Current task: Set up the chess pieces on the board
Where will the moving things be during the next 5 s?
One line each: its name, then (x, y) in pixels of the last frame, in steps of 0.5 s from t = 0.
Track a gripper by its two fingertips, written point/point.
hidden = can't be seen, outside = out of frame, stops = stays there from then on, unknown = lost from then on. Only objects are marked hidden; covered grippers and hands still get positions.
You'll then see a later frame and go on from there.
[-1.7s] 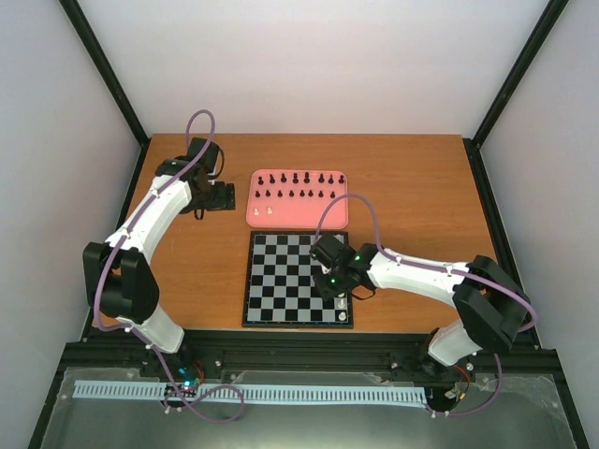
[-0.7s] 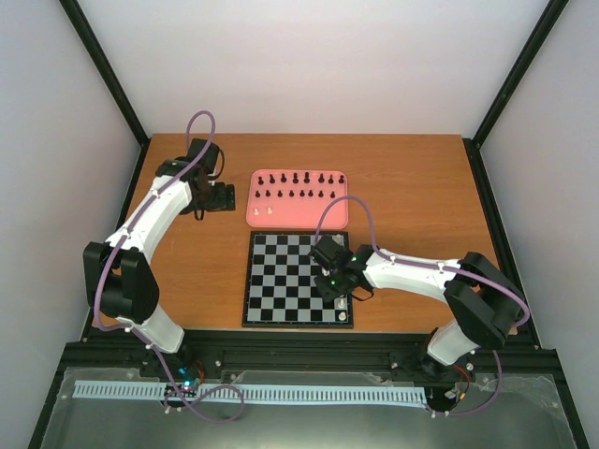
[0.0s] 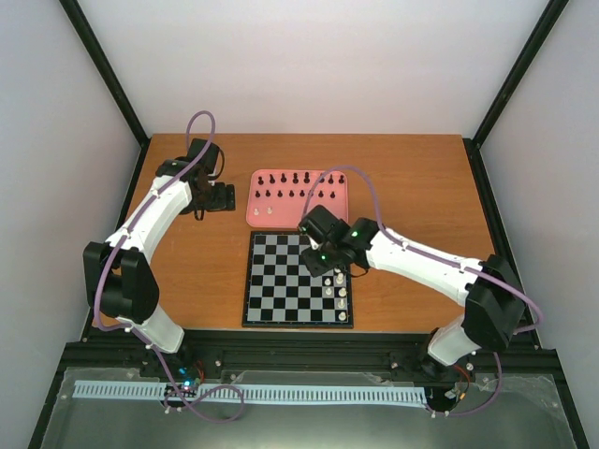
robot's right gripper: (307, 264)/(318, 259) (272, 217)/(283, 213) (269, 213)/(278, 210) (265, 215)/(274, 211) (269, 209)/(271, 209) (274, 206)/(274, 206) (300, 244)/(300, 243) (321, 288)/(321, 288) (324, 296)/(324, 296) (324, 299)/(327, 298) (323, 298)/(329, 295)

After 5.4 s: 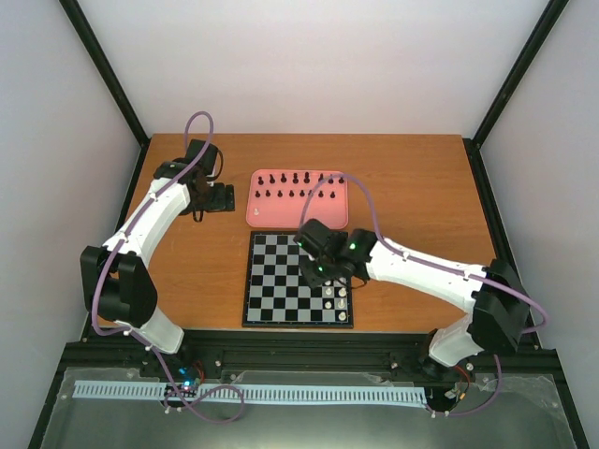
robot's right gripper: (306, 273)/(316, 268) (267, 227)/(278, 222) (250, 206)/(260, 202) (252, 211)/(260, 208) (252, 214)/(259, 211) (255, 212)/(257, 211) (259, 208)/(259, 208) (299, 234)/(299, 234) (329, 301)/(329, 301) (327, 305)/(327, 305) (328, 314)/(328, 314)

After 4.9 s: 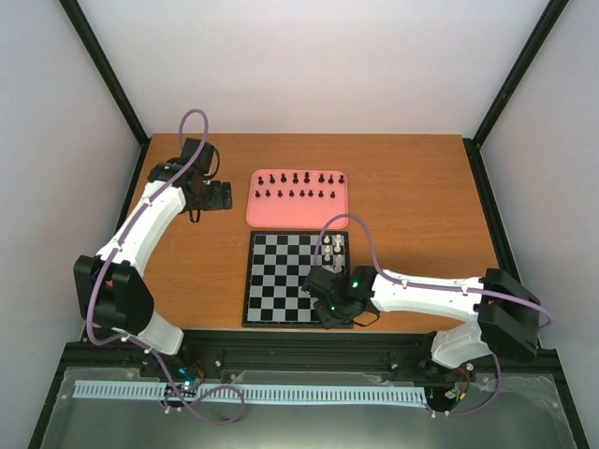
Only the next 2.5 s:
robot's left gripper: (191, 204)/(226, 201) (191, 204)/(226, 201) (191, 204)/(226, 201) (190, 204)/(225, 201) (191, 198)/(226, 195) (190, 186)/(226, 182)
robot's right gripper: (329, 314)/(329, 314) (329, 313)/(329, 313) (325, 315)/(331, 313) (305, 303)/(333, 290) (312, 236)/(346, 230) (305, 188)/(338, 182)

